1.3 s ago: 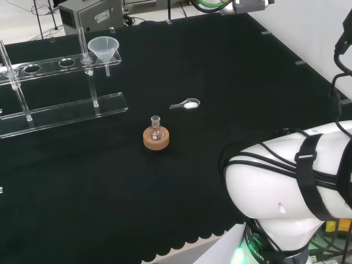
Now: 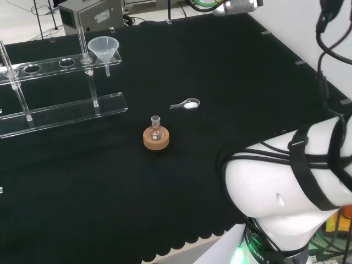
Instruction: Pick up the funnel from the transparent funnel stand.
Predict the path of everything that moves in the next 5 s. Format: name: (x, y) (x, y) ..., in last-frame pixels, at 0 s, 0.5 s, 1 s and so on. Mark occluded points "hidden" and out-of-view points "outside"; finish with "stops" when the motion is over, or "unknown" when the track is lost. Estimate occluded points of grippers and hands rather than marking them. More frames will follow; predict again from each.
robot's hand: outside outside outside (129, 7) (113, 19) (106, 28) (97, 33) (91, 38) (91, 38) (91, 39) (92, 41)

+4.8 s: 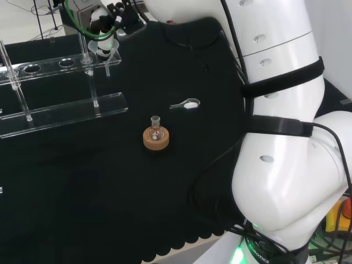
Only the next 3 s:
translucent plastic funnel: (104, 51) (104, 51) (104, 51) (104, 52) (106, 56) (103, 42) (107, 31)
robot's hand: (92, 40) (91, 43) (90, 43) (91, 43) (98, 48) (94, 35) (98, 22)

